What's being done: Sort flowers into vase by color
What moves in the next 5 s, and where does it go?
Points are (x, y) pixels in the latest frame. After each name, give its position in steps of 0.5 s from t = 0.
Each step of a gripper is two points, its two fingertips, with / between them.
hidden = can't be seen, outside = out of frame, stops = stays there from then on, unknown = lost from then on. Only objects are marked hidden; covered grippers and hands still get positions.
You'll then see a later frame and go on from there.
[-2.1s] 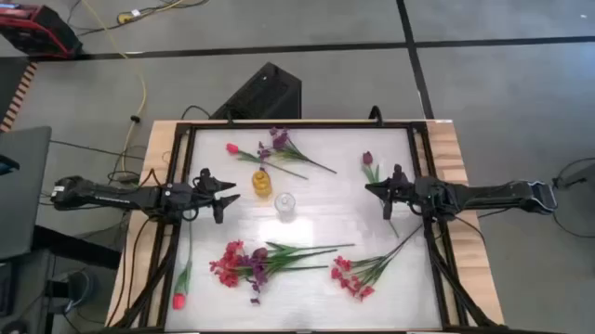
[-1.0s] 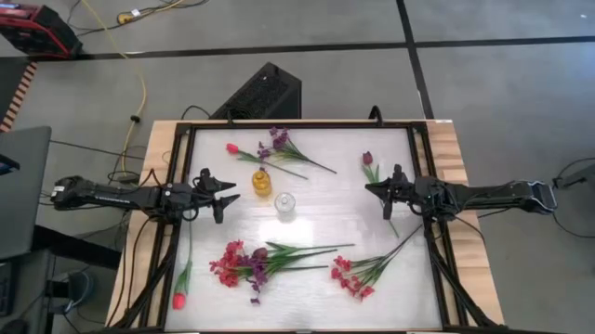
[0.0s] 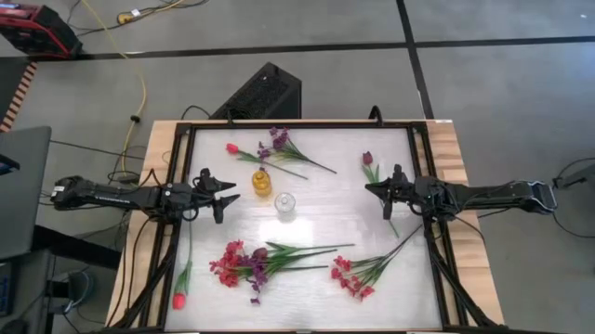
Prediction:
purple flower bunch: (270, 266) (270, 266) (270, 266) (270, 266) (270, 266) (270, 266) (270, 266) (270, 266) (270, 266) (270, 266) (274, 240)
robot's left gripper: (236, 186)/(240, 195) (236, 185)/(240, 195) (236, 182)/(240, 189) (238, 176)/(241, 184) (247, 172)/(251, 183) (250, 176)/(253, 187) (253, 184)/(255, 196) (254, 189)/(254, 201) (254, 187)/(254, 199) (253, 186)/(254, 198) (250, 180)/(252, 193)
robot's right gripper: (365, 187)/(365, 186) (365, 187)/(365, 186) (365, 187)/(365, 186) (363, 189)/(363, 188) (344, 197)/(344, 194) (316, 227)/(314, 216) (307, 251)/(303, 240) (310, 259)/(307, 249) (309, 262)/(306, 252) (306, 255)/(305, 253) (303, 244)/(303, 243)

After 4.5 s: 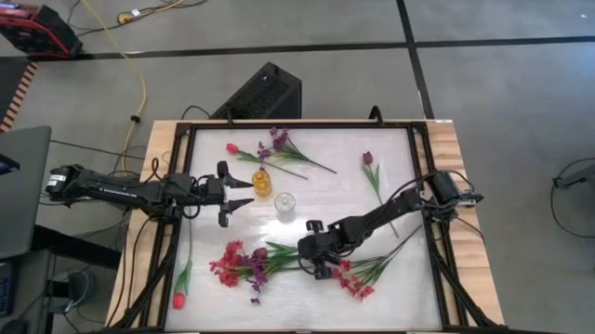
purple flower bunch: (270, 266) (274, 240) (278, 214) (300, 162) (282, 132) (280, 122) (275, 117) (248, 114) (220, 111) (212, 113) (231, 121)
robot's left gripper: (253, 186)/(254, 198) (250, 180)/(252, 193) (243, 173)/(247, 184) (244, 168)/(248, 179) (260, 149)/(264, 160) (278, 144)/(281, 156) (279, 144)/(281, 153) (280, 149)/(280, 150) (255, 137)/(255, 137) (242, 147)/(242, 147) (260, 159)/(260, 159)
robot's right gripper: (306, 255)/(305, 253) (303, 244)/(303, 243) (302, 216)/(301, 215) (295, 174)/(294, 172) (275, 151)/(274, 150) (276, 143)/(275, 141) (274, 146)/(274, 144) (277, 151)/(274, 145) (297, 159)/(286, 149) (298, 179)/(285, 169) (297, 186)/(284, 176)

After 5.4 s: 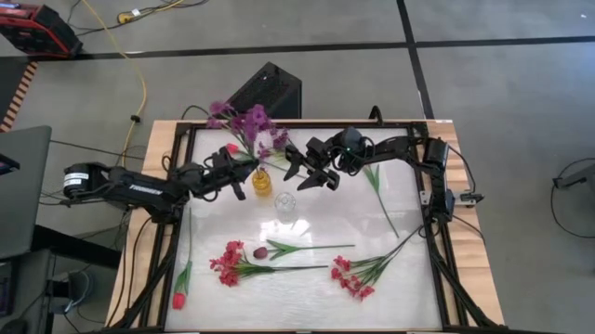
purple flower bunch: (247, 127) (247, 128) (252, 133) (251, 134) (248, 135) (254, 137) (264, 137) (273, 137) (275, 138) (277, 139) (272, 149)
robot's left gripper: (258, 162)/(258, 162) (257, 160)/(257, 161) (261, 165)/(261, 165) (262, 165)/(262, 165) (262, 163)/(262, 163) (270, 158)/(270, 158) (263, 161)/(263, 162) (266, 163)/(266, 163) (263, 158)/(265, 163) (232, 149)/(238, 157) (235, 153)/(241, 161)
robot's right gripper: (298, 188)/(285, 180) (298, 190)/(285, 182) (298, 192)/(285, 183) (298, 192)/(285, 184) (297, 190)/(285, 182) (286, 175)/(275, 167) (270, 159)/(264, 146) (259, 164)/(255, 152) (257, 159)/(257, 158) (260, 164)/(260, 163) (256, 173)/(255, 172)

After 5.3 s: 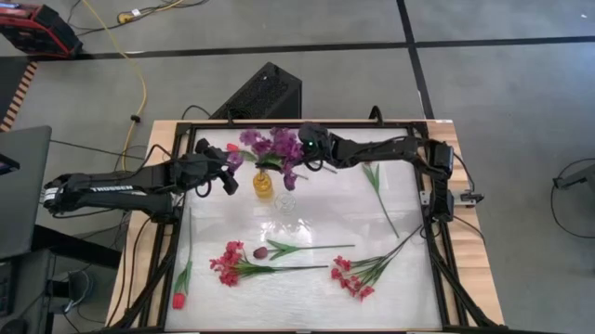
purple flower bunch: (269, 155) (267, 159) (263, 158) (255, 159) stops
purple flower bunch: (288, 150) (288, 150) (288, 150) (288, 150) (288, 150) (288, 150) (288, 150) (294, 140) (293, 117) (296, 144) (298, 173)
robot's left gripper: (236, 153)/(242, 161) (237, 153)/(243, 161) (238, 154)/(244, 162) (233, 156)/(239, 164) (221, 159)/(228, 167) (223, 160)/(229, 168) (223, 161)/(230, 169) (224, 161)/(230, 169) (216, 154)/(223, 162) (213, 150)/(220, 157) (213, 150)/(220, 158)
robot's right gripper: (257, 165)/(256, 164) (256, 171)/(255, 170) (260, 176)/(259, 166) (291, 173)/(290, 161) (309, 157)/(311, 147) (304, 159)/(308, 148) (311, 170)/(315, 159) (312, 159)/(314, 156) (320, 126)/(320, 126) (328, 153)/(328, 153) (314, 172)/(316, 167)

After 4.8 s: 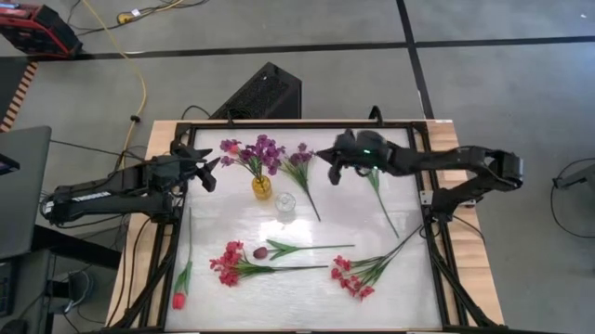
purple flower bunch: (298, 173) (298, 173) (298, 173) (294, 173) (301, 112) (279, 148) (257, 184) (256, 168) (250, 168) (250, 161) (245, 161)
robot's right gripper: (316, 156)/(316, 155) (308, 186)/(315, 177) (305, 196)/(314, 187) (309, 188)/(310, 187) (319, 144)/(319, 143) (294, 195)/(294, 194) (257, 185)/(257, 184) (256, 174)/(256, 173) (252, 174)/(252, 172) (252, 169)/(252, 168) (252, 174)/(252, 173)

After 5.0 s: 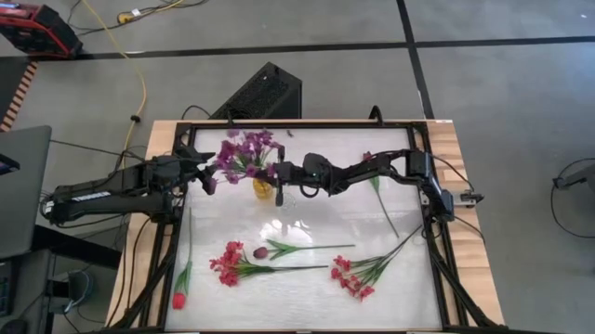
dark purple tulip: (376, 185) (376, 185) (376, 185) (376, 185) (376, 185) (375, 184) (363, 176) (328, 147) (311, 147) (289, 135) (284, 140)
robot's right gripper: (252, 174)/(252, 173) (253, 177)/(253, 171) (277, 181)/(277, 168) (341, 196)/(342, 184) (371, 194)/(380, 185) (375, 198)/(384, 190) (367, 178)/(367, 178) (325, 163)/(325, 163) (294, 156)/(294, 156) (277, 147)/(277, 147) (275, 148)/(275, 148)

